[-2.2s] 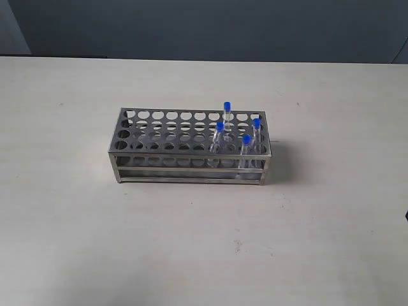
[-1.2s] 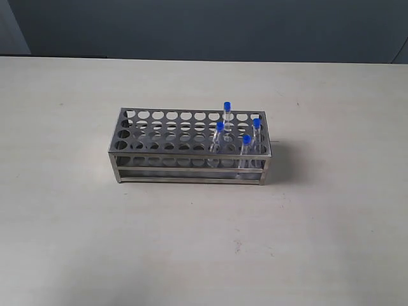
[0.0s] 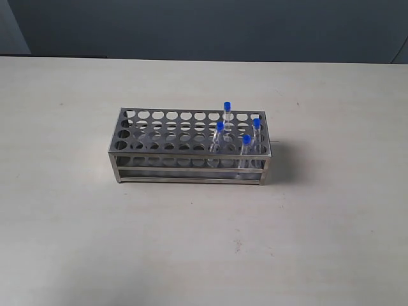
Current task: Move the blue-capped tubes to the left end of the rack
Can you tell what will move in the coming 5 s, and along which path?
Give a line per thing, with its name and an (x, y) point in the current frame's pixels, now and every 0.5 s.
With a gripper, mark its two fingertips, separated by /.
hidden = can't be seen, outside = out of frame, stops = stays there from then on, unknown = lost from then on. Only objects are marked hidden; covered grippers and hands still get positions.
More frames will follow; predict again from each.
blue-capped clear tube: (243, 156) (243, 156) (243, 156) (243, 156) (243, 156) (243, 151) (244, 145) (235, 127) (198, 90) (136, 76) (130, 97)
robot's right gripper: outside (332, 98)/(346, 96) (229, 122)/(254, 113) (228, 141)/(244, 136) (230, 141)/(241, 137) (232, 135)/(239, 132) (232, 121)/(240, 118) (228, 101)/(235, 99) (198, 63)/(206, 60) (121, 52)/(128, 48) (110, 71)/(116, 67)

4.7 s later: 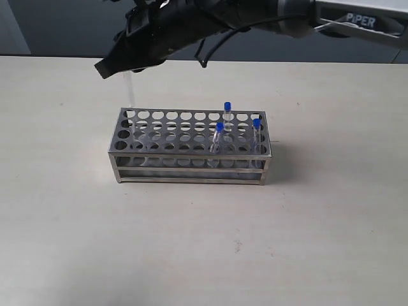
blue-capped clear tube: (129, 85) (130, 106) (130, 119) (130, 123) stops
robot's right gripper: (113, 60)/(120, 56) (113, 83)/(119, 79) (115, 100)/(121, 96) (100, 103)/(122, 93) (165, 109)/(179, 100) (193, 118)/(207, 108) (201, 134)/(214, 125) (200, 135)/(213, 125) (202, 131)/(215, 122) (205, 131)/(218, 121) (210, 143)/(216, 139)

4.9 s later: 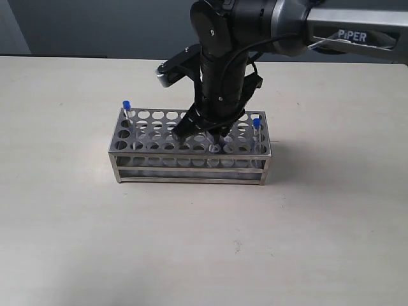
blue-capped clear tube: (215, 146) (196, 123) (176, 100) (146, 91) (138, 104) (131, 115) (128, 122) (127, 128) (127, 134) (128, 136) (129, 137)
robot's right gripper: (207, 143)/(217, 136) (209, 133)/(216, 128) (214, 107)/(221, 102) (146, 84)/(154, 79) (136, 103)/(143, 98) (129, 113)/(135, 109) (123, 117)/(129, 112) (118, 118)/(124, 113) (116, 129)/(121, 123) (103, 127)/(122, 112) (124, 101)/(145, 87)

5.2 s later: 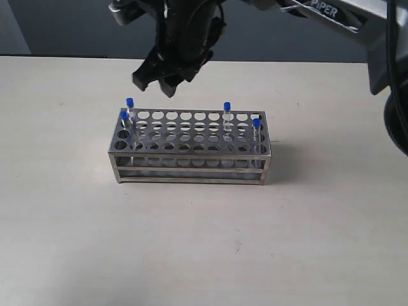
blue-capped clear tube: (227, 124) (227, 124) (227, 123) (221, 111) (189, 89) (129, 109) (122, 114) (120, 96) (114, 92) (112, 88) (109, 87)
robot's right gripper: (161, 96)/(181, 81) (205, 93)/(225, 84) (214, 117)/(232, 109) (218, 98)/(224, 95) (180, 82)/(188, 78) (119, 98)/(126, 94) (115, 111)/(122, 107) (115, 88)/(122, 83) (110, 89)/(117, 84) (99, 84)/(107, 80) (118, 75)/(125, 69)

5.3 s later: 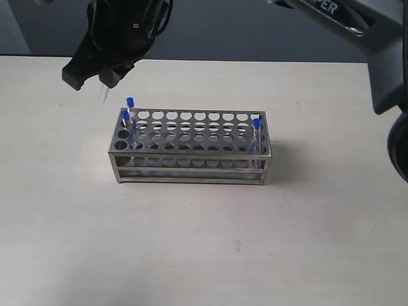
blue-capped clear tube: (106, 86) (107, 106) (119, 116) (129, 130) (130, 133) (128, 131) (124, 126) (121, 127) (120, 125) (120, 126) (122, 136)
robot's right gripper: (99, 84)/(107, 78) (98, 101)/(105, 95) (124, 116)/(130, 110) (129, 129)/(135, 122) (129, 136)/(135, 129) (128, 128)/(134, 122) (117, 119)/(123, 113) (113, 121)/(119, 115) (111, 117)/(117, 111) (104, 117)/(110, 111) (108, 129)/(114, 123)

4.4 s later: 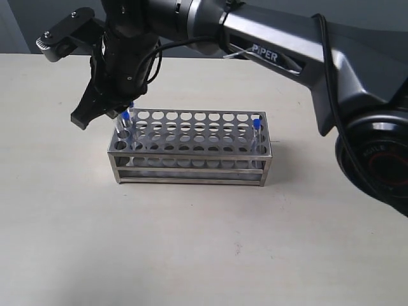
blue-capped clear tube: (119, 124) (122, 133) (124, 141) (127, 146) stops
robot's right gripper: (105, 115)/(112, 109) (108, 128)/(114, 122) (103, 140)/(122, 123) (138, 87)/(159, 70) (221, 113)/(243, 101) (245, 131)/(267, 119) (251, 132)/(258, 128) (237, 132)/(257, 122) (244, 138)/(253, 133) (243, 146)/(269, 132) (247, 138)/(260, 129)

